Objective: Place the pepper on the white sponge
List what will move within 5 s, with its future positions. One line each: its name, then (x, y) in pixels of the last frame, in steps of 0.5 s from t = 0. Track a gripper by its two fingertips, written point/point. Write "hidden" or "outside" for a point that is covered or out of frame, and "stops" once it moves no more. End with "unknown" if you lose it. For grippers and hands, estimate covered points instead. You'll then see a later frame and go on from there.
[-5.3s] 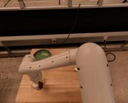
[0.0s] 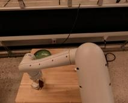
dark red pepper: (41, 84) (41, 84) (41, 83) (40, 83) (40, 83) (39, 83) (39, 83) (39, 83) (38, 83) (37, 83) (36, 83)
robot gripper: (38, 84)/(44, 83) (38, 84)/(43, 83) (38, 84)/(43, 83) (37, 84)/(43, 82) (37, 84)/(43, 82) (37, 84)/(42, 82) (36, 83)/(42, 82) (36, 83)/(42, 82) (36, 83)/(41, 82) (35, 83)/(40, 82) (34, 83)/(39, 82)

